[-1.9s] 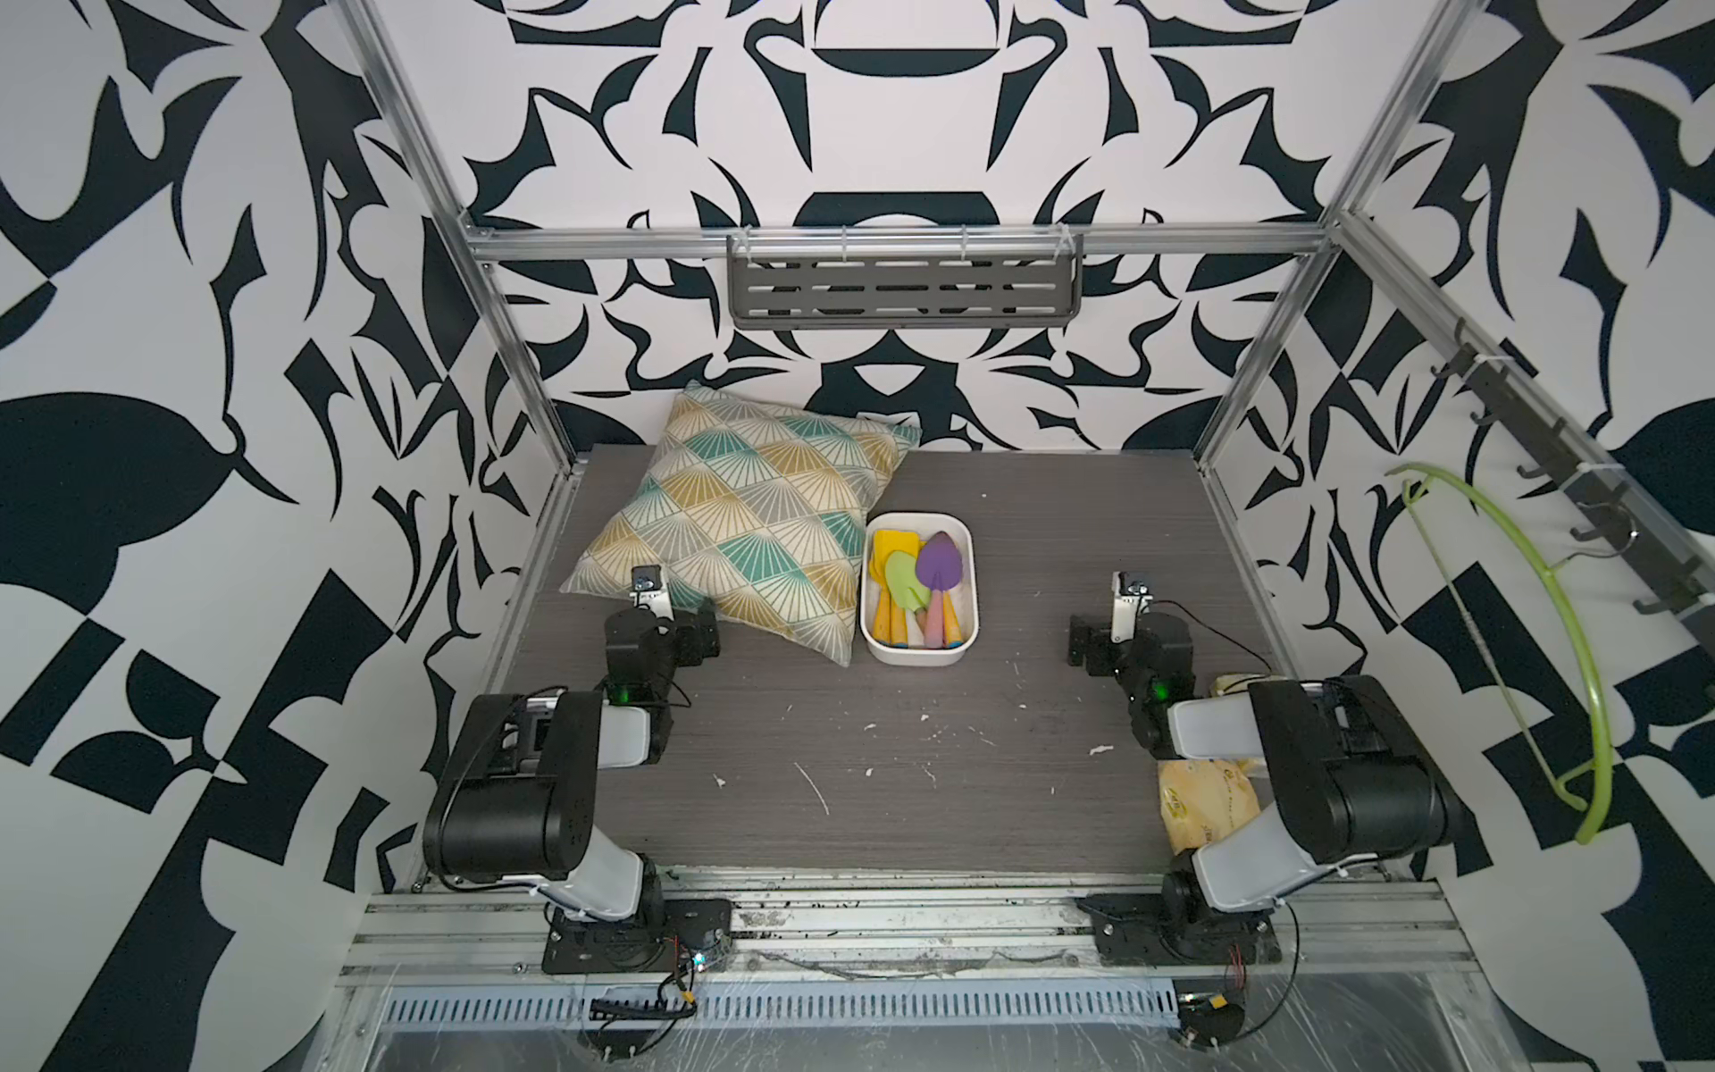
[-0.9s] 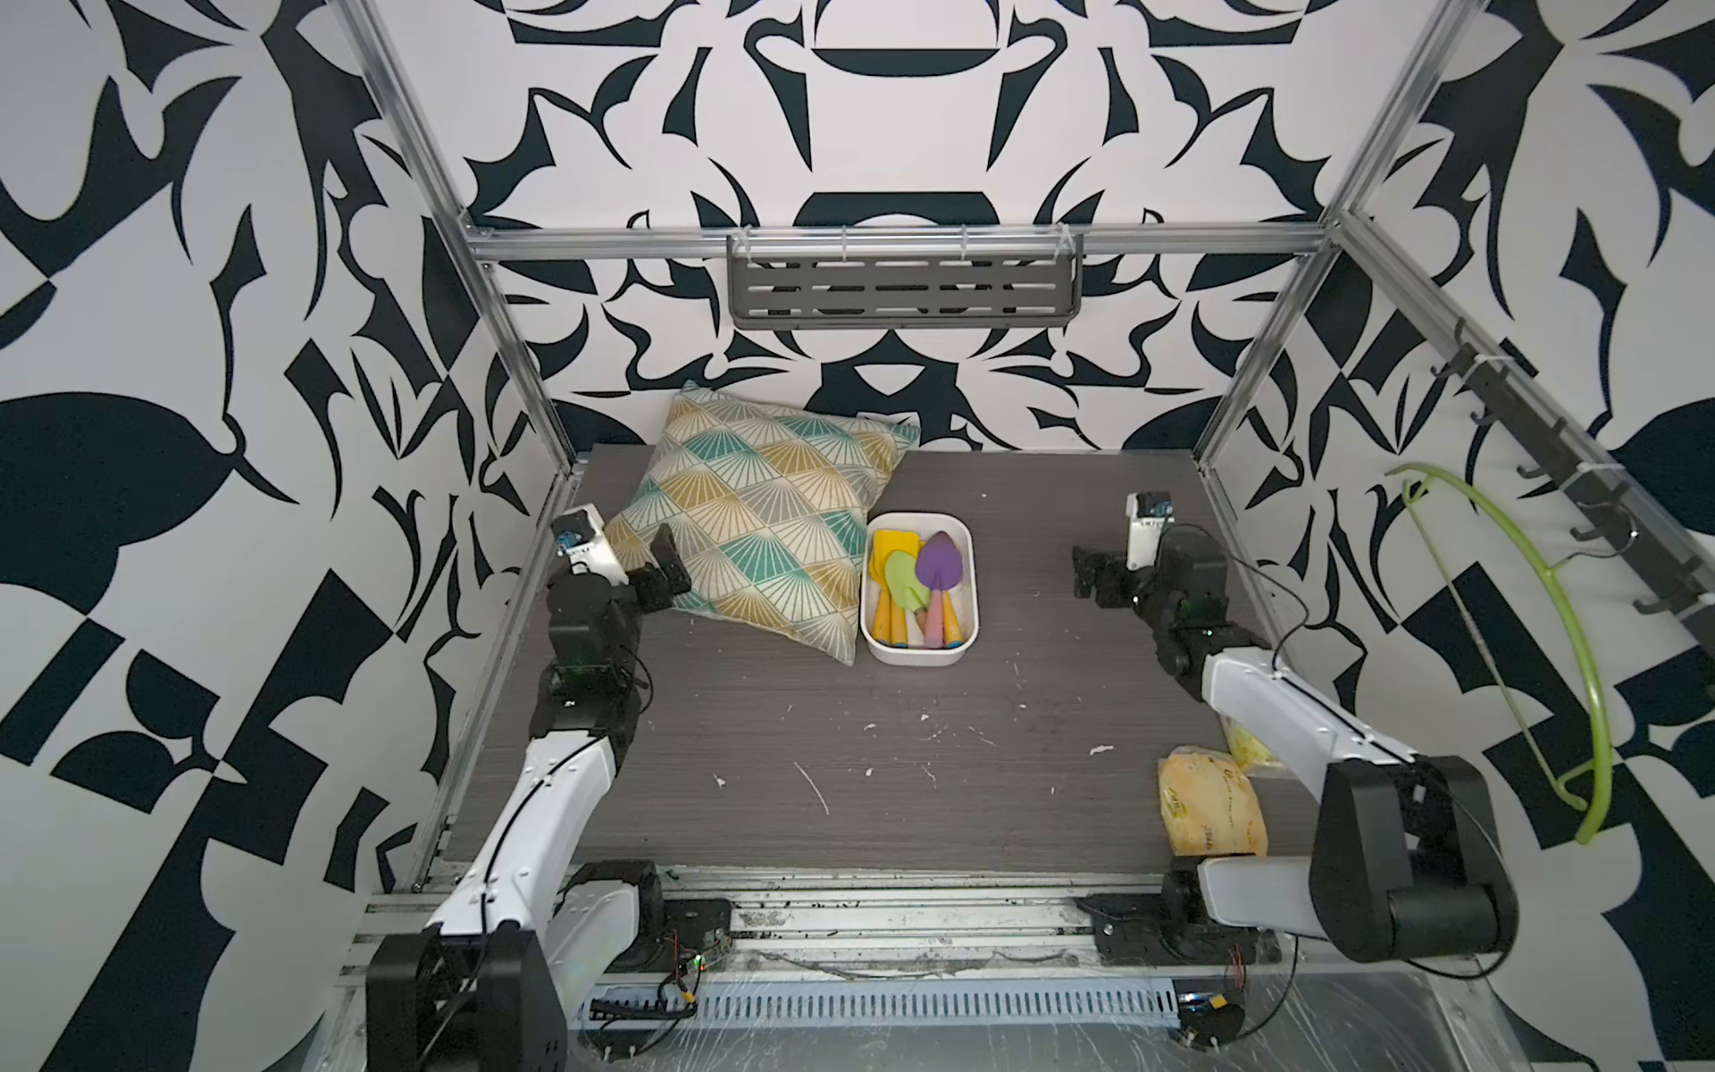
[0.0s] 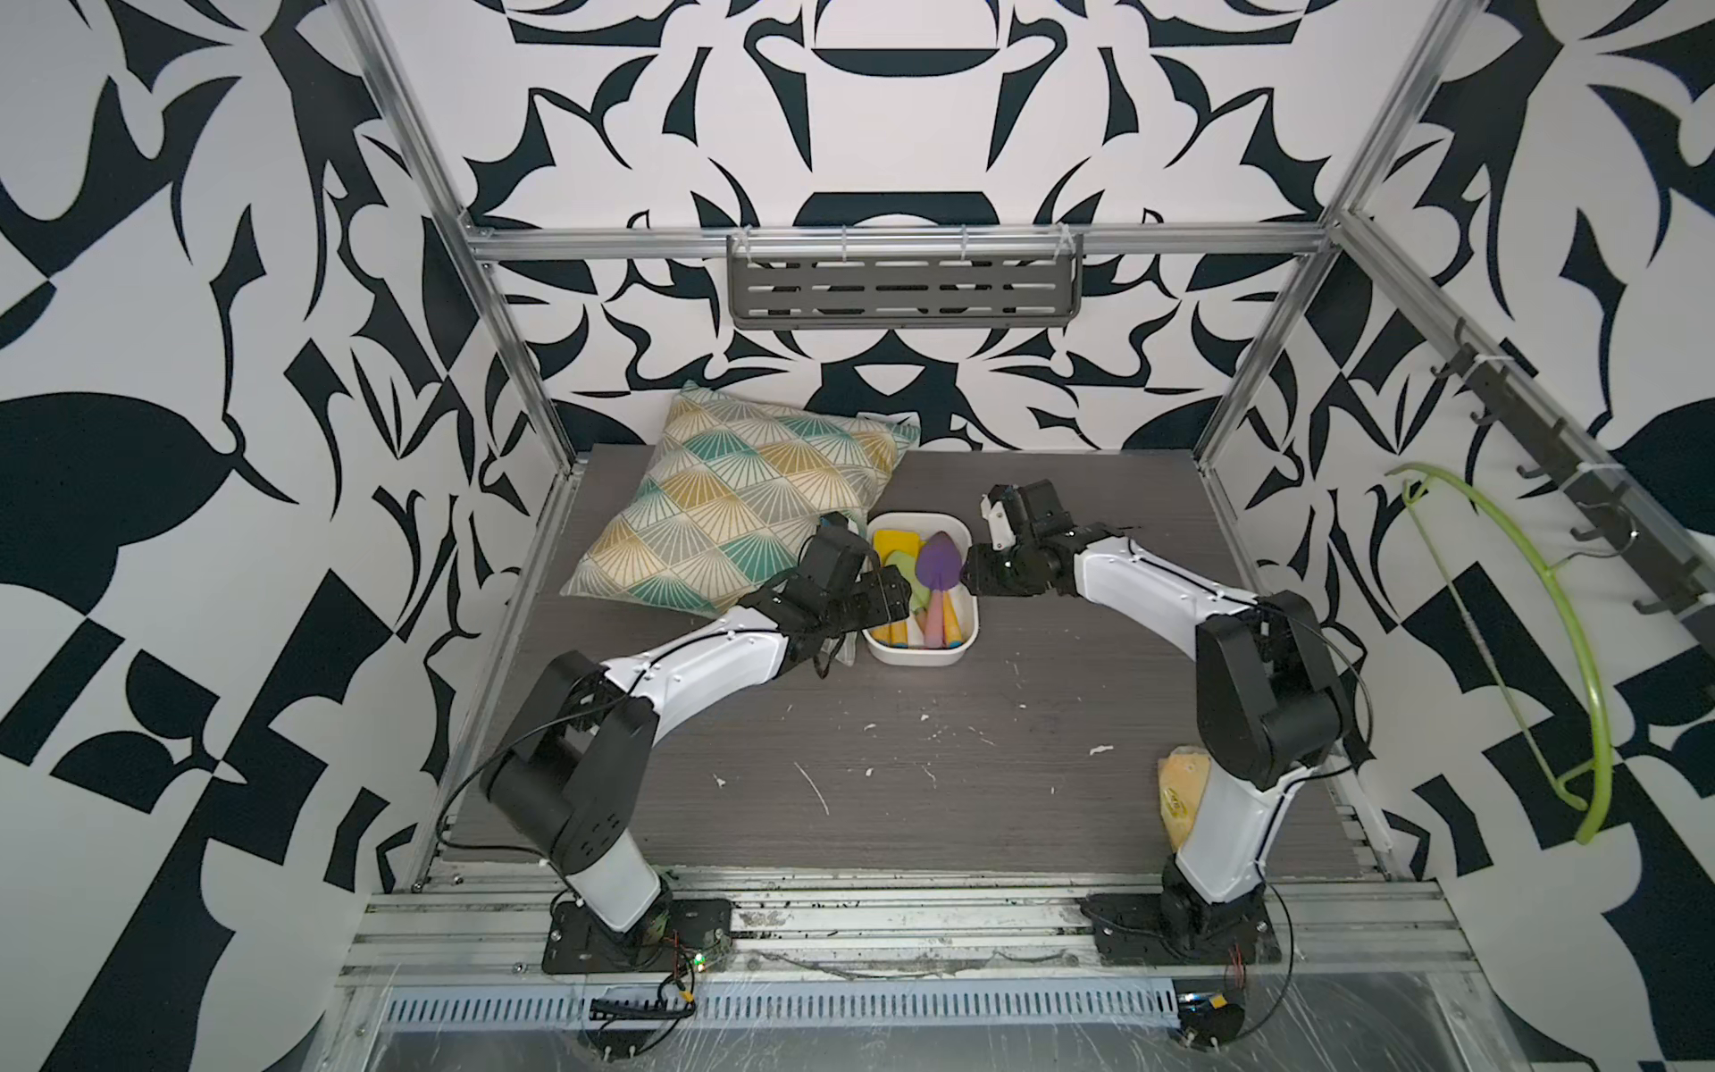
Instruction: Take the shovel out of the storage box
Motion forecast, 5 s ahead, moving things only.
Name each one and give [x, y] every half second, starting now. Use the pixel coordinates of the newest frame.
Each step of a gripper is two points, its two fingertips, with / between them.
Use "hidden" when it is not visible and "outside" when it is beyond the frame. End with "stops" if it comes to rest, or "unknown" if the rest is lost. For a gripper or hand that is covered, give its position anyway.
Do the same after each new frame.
white storage box: [919, 587] [923, 590] [940, 612] [939, 663] [900, 714] [857, 736] [833, 735] stops
purple shovel with pink handle: [938, 584] [941, 587] [956, 608] [956, 659] [920, 710] [878, 730] [852, 727] stops
green shovel with wooden handle: [914, 595] [918, 599] [933, 623] [932, 674] [895, 725] [851, 747] [825, 746] stops
yellow shovel with blue tip: [946, 590] [949, 592] [965, 614] [965, 664] [928, 716] [887, 735] [863, 733] stops
yellow shovel with blue tip: [895, 587] [899, 590] [916, 612] [916, 663] [879, 713] [836, 733] [811, 733] stops
yellow shovel with blue tip: [887, 587] [891, 590] [908, 614] [905, 664] [866, 713] [823, 734] [798, 735] stops
robot's left gripper: [862, 602]/[910, 589] [857, 611]/[894, 605] [873, 606]/[900, 603] [891, 664]/[909, 663] [839, 704]/[857, 701] [798, 735]/[813, 731] [760, 723]/[783, 716] [736, 693]/[774, 683] [838, 729]/[870, 727] [834, 745]/[858, 746] [834, 750]/[850, 751]
robot's right gripper: [962, 577]/[988, 578] [970, 587]/[979, 587] [987, 608]/[993, 608] [1000, 662]/[1008, 663] [943, 733]/[958, 731] [904, 764]/[919, 761] [868, 750]/[886, 746] [866, 737]/[889, 732] [932, 689]/[954, 687] [940, 701]/[961, 699] [941, 705]/[961, 703]

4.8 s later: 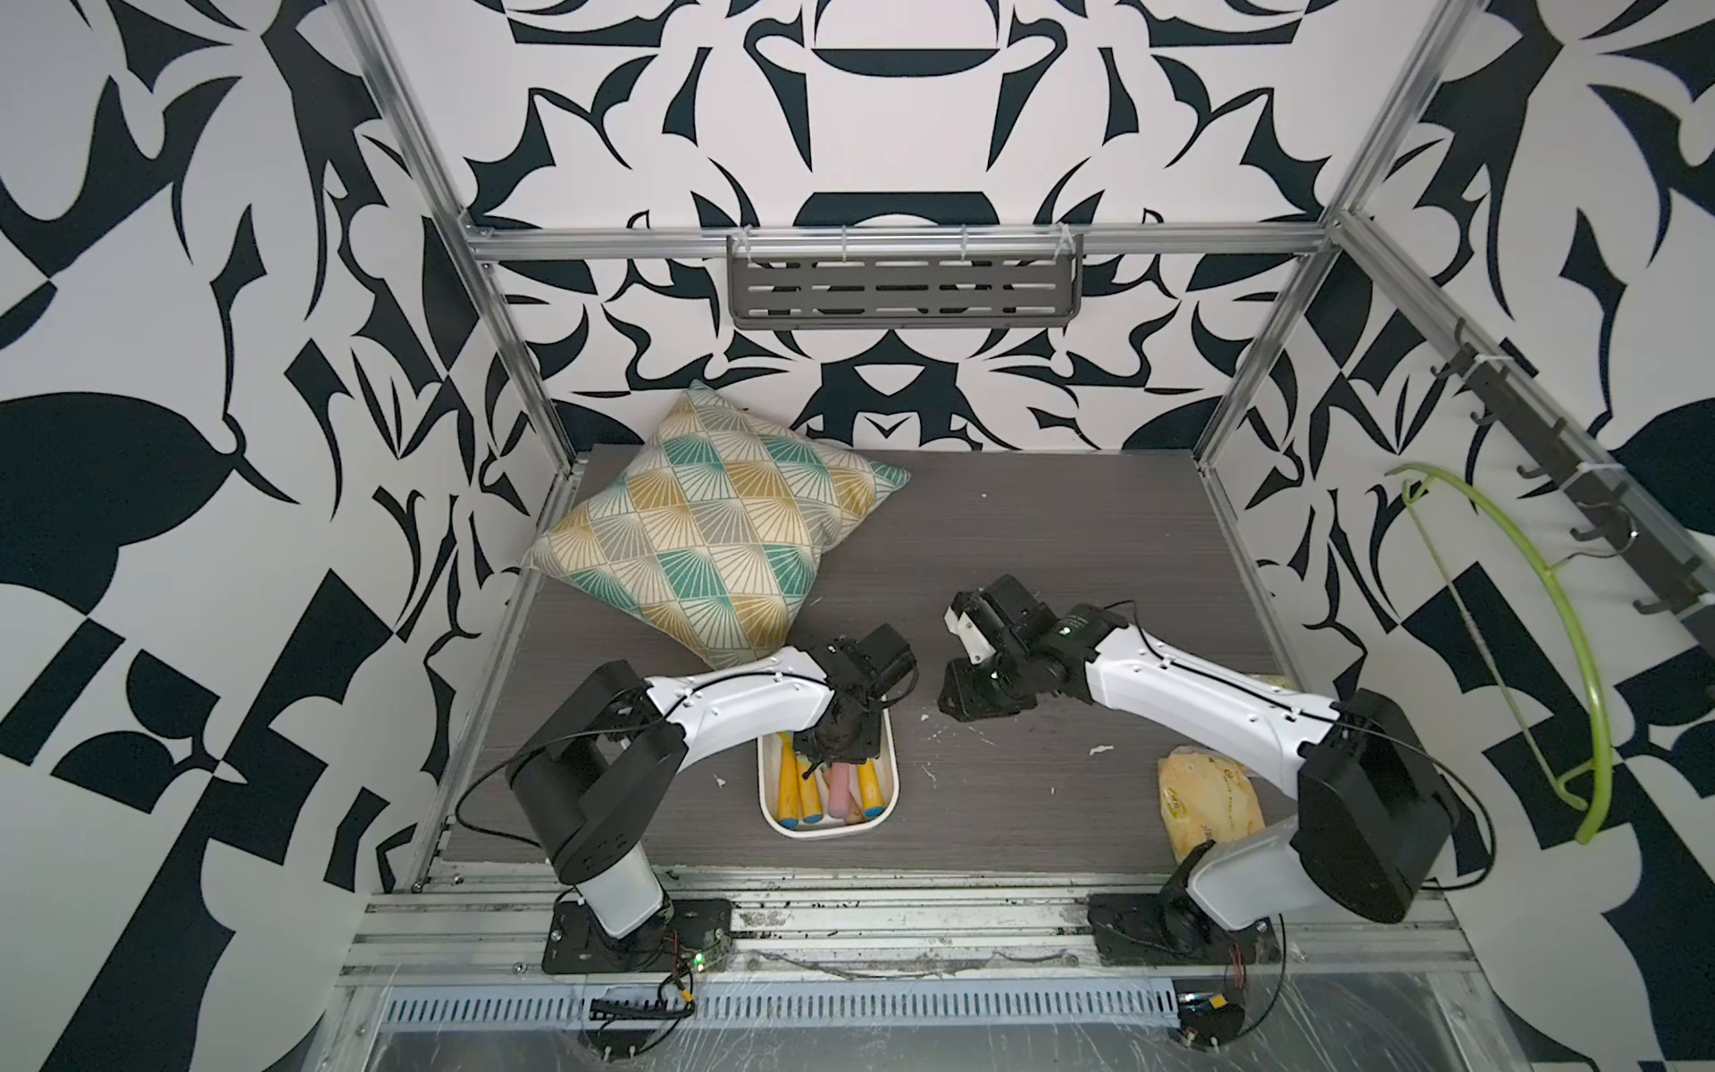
purple shovel with pink handle: [844, 732] [839, 697] [858, 585] [890, 529] [894, 505] [887, 501] [889, 501] [908, 510] [959, 551] [945, 568] [937, 567]
robot's left gripper: [834, 751]/[852, 752] [827, 717]/[843, 717] [848, 604]/[862, 602] [900, 538]/[908, 533] [907, 522]/[913, 516] [901, 515]/[907, 510] [902, 517]/[908, 512] [869, 540]/[903, 521] [828, 597]/[872, 576] [804, 643]/[851, 624] [817, 660]/[865, 643]
robot's right gripper: [942, 706]/[963, 704] [944, 695]/[965, 694] [943, 630]/[961, 634] [920, 548]/[922, 557] [898, 538]/[897, 543] [892, 536]/[889, 543] [882, 550]/[879, 556] [901, 558]/[908, 561] [963, 585]/[978, 584] [951, 596]/[964, 593] [945, 594]/[958, 592]

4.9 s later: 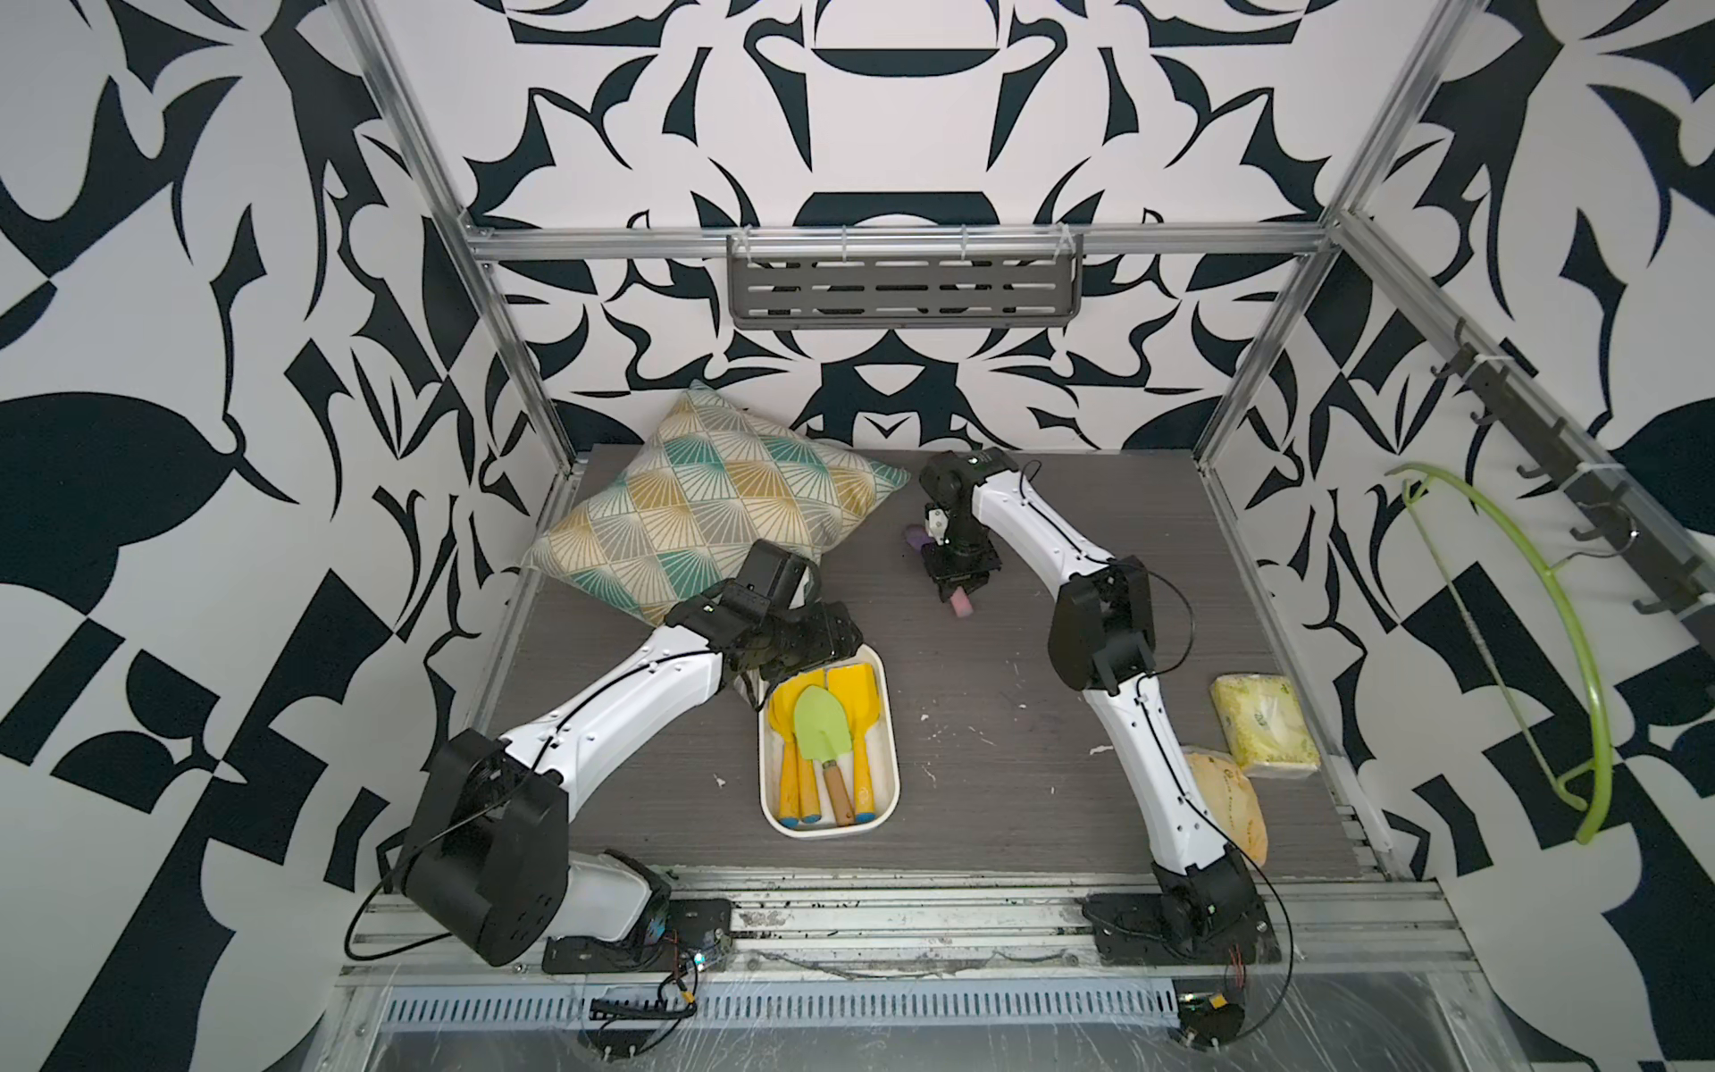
green shovel with wooden handle: [828, 748] [828, 748] [828, 748] [828, 748] [828, 748] [831, 748] [839, 725] [850, 628] [901, 520] [916, 515] [922, 519]
robot's left gripper: [814, 658]/[862, 640] [824, 679]/[873, 662] [808, 727]/[859, 713] [812, 760]/[859, 751] [816, 777]/[851, 774] [820, 777]/[838, 777] [830, 745]/[848, 745] [834, 646]/[852, 645] [909, 544]/[922, 541] [927, 539]/[935, 534] [908, 557]/[938, 540]
robot's right gripper: [945, 597]/[959, 594] [930, 590]/[953, 589] [928, 598]/[954, 599] [924, 604]/[944, 607] [938, 599]/[957, 601] [947, 614]/[966, 617] [961, 589]/[978, 591] [962, 590]/[977, 595] [928, 566]/[931, 571] stops

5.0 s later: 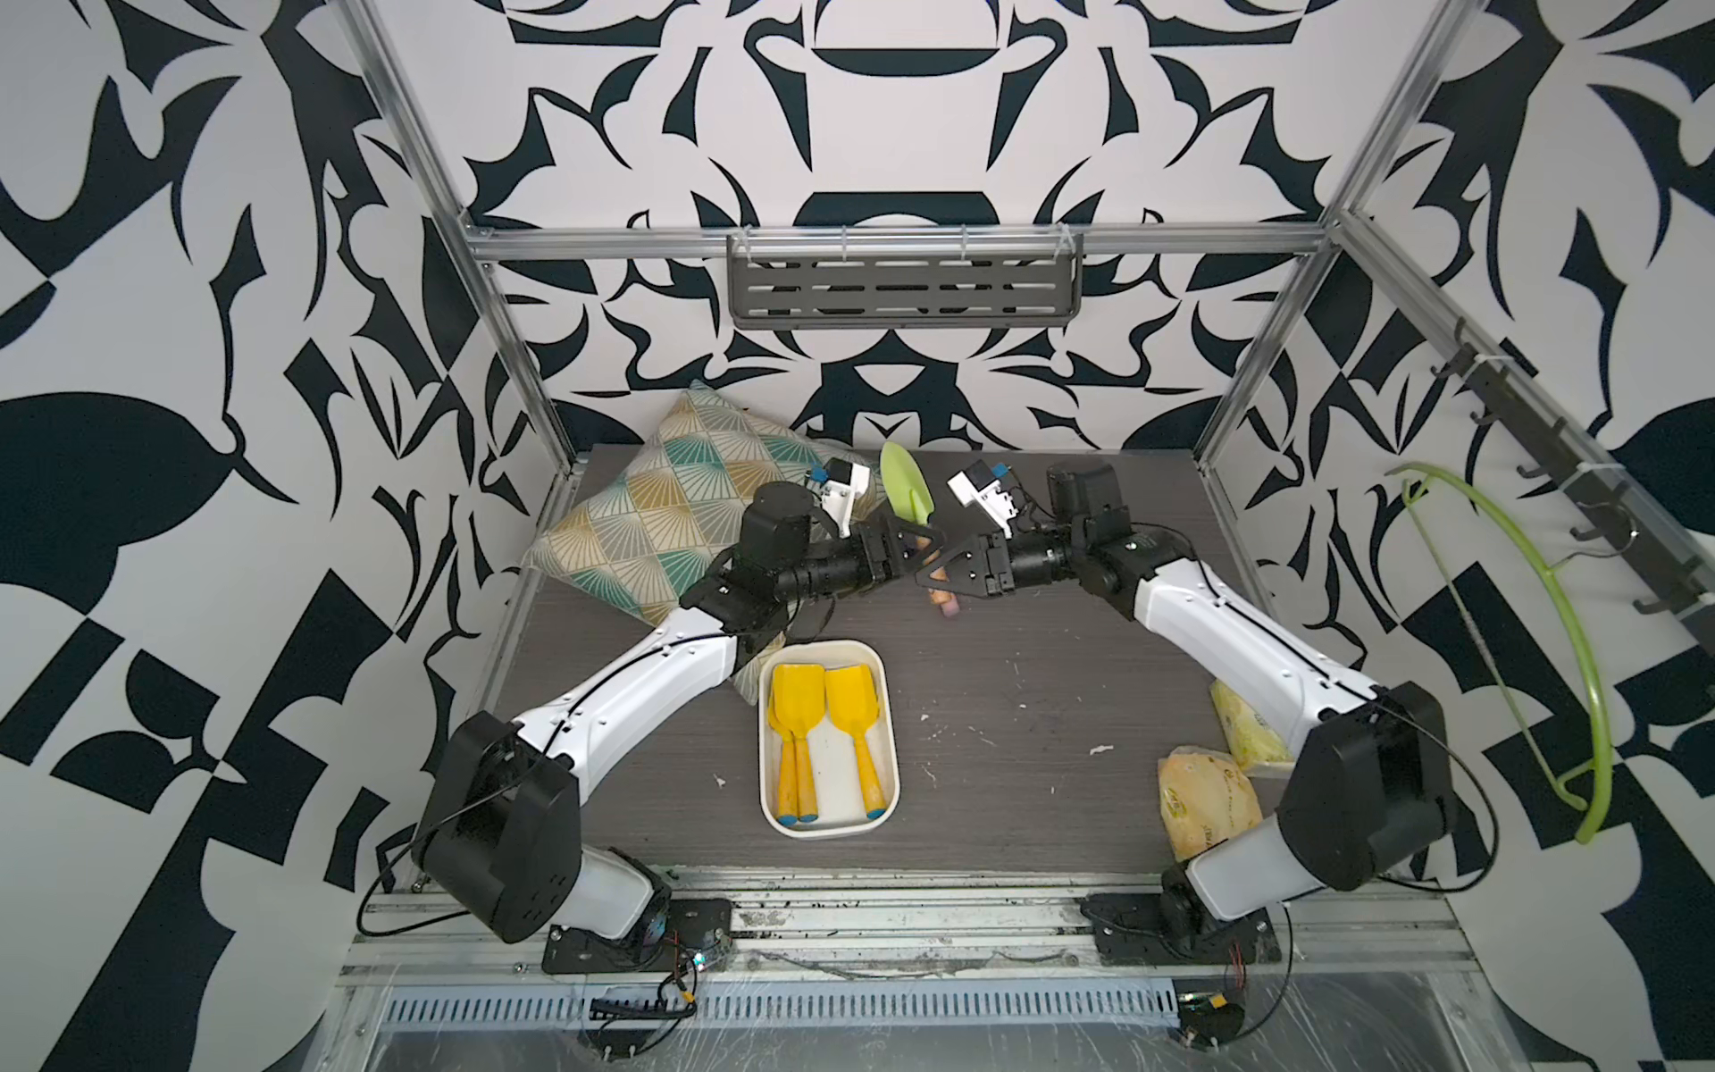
green shovel with wooden handle: [916, 515] [1002, 576] [997, 576] [989, 571] [981, 575] [983, 569] stops
robot's left gripper: [912, 554]/[940, 537] [853, 600]/[895, 579] [827, 635]/[874, 618] [822, 642]/[870, 626] [815, 660]/[862, 643] [815, 656]/[861, 639] [807, 686]/[856, 670] [820, 745]/[868, 738] [841, 739]/[874, 738] [836, 750]/[860, 752] [836, 745]/[850, 746]
robot's right gripper: [920, 576]/[922, 578] [1013, 624]/[1028, 620] [1013, 614]/[1028, 609] [1003, 610]/[1017, 606] [991, 615]/[1012, 610] [991, 605]/[1005, 604] [982, 591]/[1003, 590] [1017, 593]/[1041, 592] [1025, 624]/[1049, 624] [1026, 632]/[1049, 632] [1016, 614]/[1038, 615]

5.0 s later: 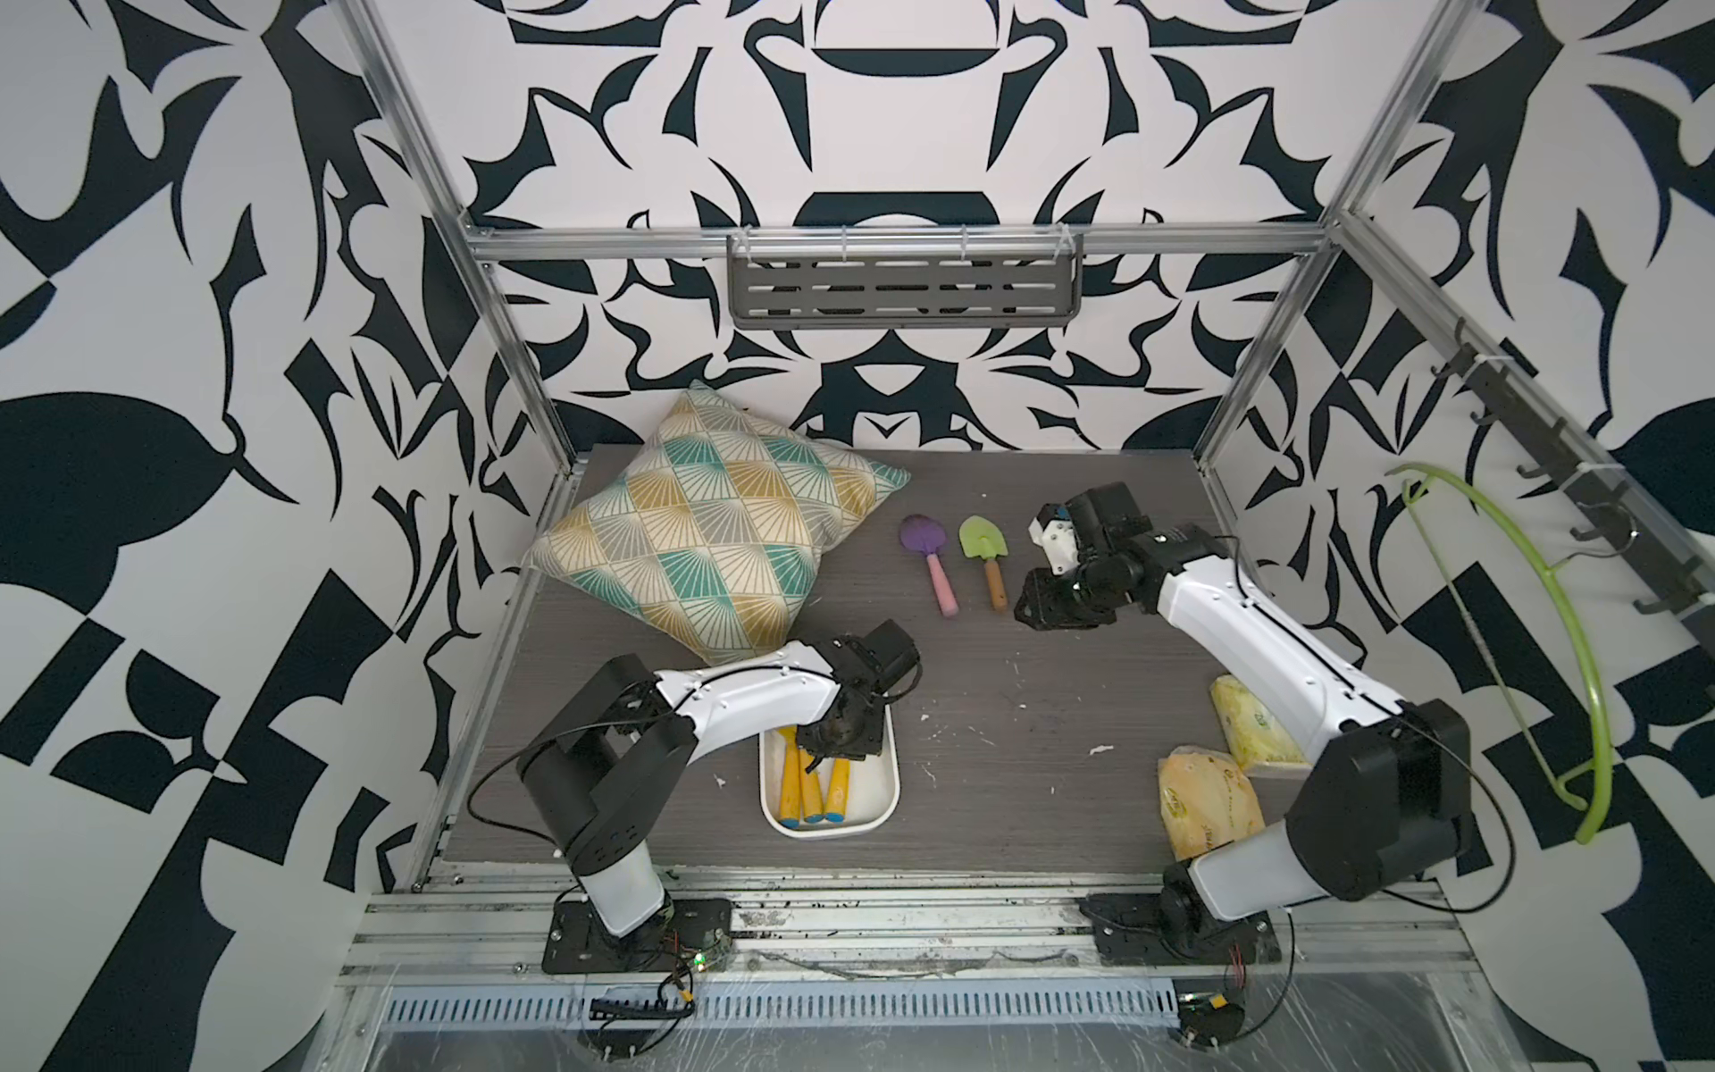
yellow shovel with blue tip: [844, 740] [855, 630] [890, 552] [900, 533] [903, 537] [921, 547] [1012, 562] [1041, 573] stops
robot's left gripper: [836, 745]/[850, 746] [848, 634]/[863, 634] [895, 569]/[906, 566] [911, 548]/[918, 543] [913, 549]/[919, 544] [901, 563]/[926, 545] [852, 622]/[893, 601] [824, 653]/[869, 634] [820, 663]/[865, 644] [824, 666]/[870, 648] [801, 703]/[853, 685]
robot's right gripper: [1016, 614]/[1038, 615] [992, 598]/[1015, 605] [978, 590]/[990, 598] [919, 600]/[925, 603] [900, 585]/[904, 588] [908, 598]/[913, 599] [1025, 600]/[1039, 598] [1053, 602]/[1067, 598] [1062, 597]/[1076, 593] [1049, 601]/[1065, 597] [1040, 603]/[1062, 600]

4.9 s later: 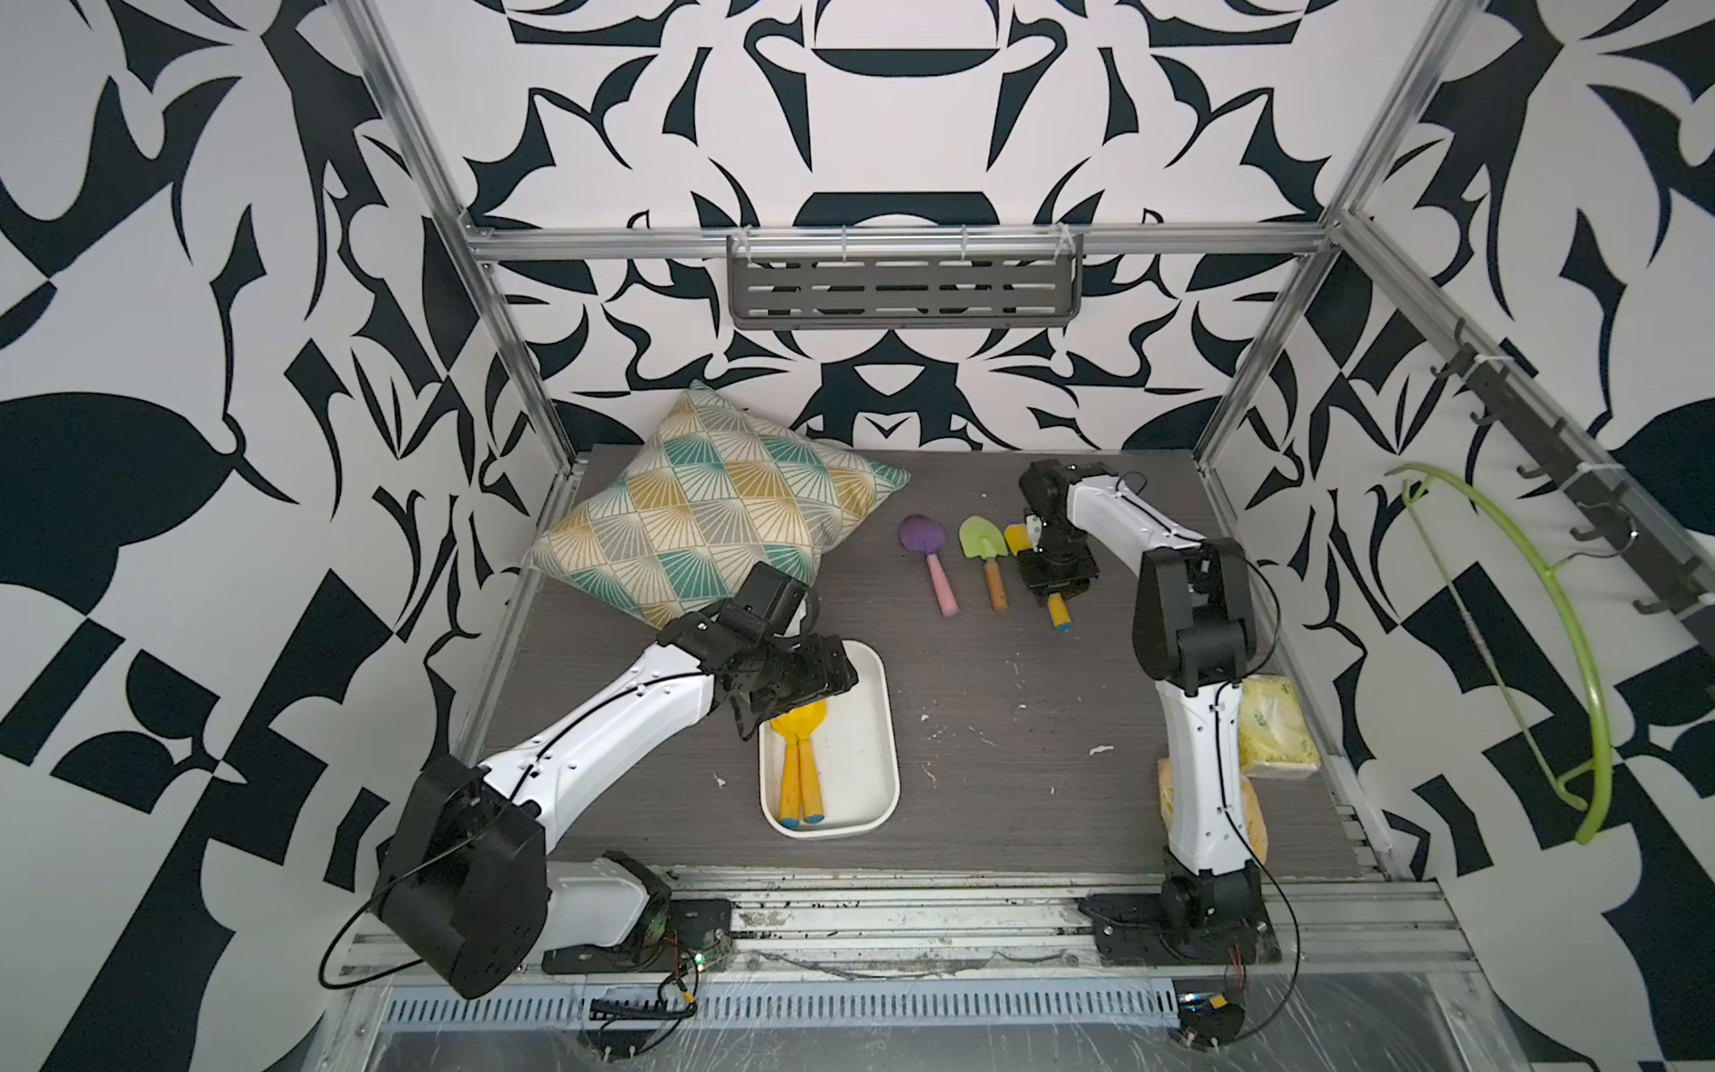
yellow shovel with blue tip: [804, 737] [804, 737] [804, 737] [812, 739] [823, 742] [838, 692] [871, 565] [894, 539] [908, 531] [1011, 531] [1074, 559]
robot's left gripper: [805, 697]/[856, 678] [797, 735]/[841, 730] [793, 741]/[830, 741] [802, 749]/[830, 751] [817, 754]/[832, 755] [831, 706]/[846, 707] [873, 581]/[885, 579] [913, 545]/[921, 541] [910, 544]/[920, 540] [859, 583]/[898, 567] [827, 644]/[871, 630]
robot's right gripper: [1041, 602]/[1062, 599] [1053, 594]/[1080, 592] [1056, 581]/[1084, 580] [1053, 578]/[1079, 578] [1047, 588]/[1071, 589] [1031, 574]/[1053, 577] [991, 561]/[1000, 569] [910, 583]/[912, 586] [905, 575]/[906, 577] [1013, 565]/[1026, 565] [1106, 588]/[1121, 586]

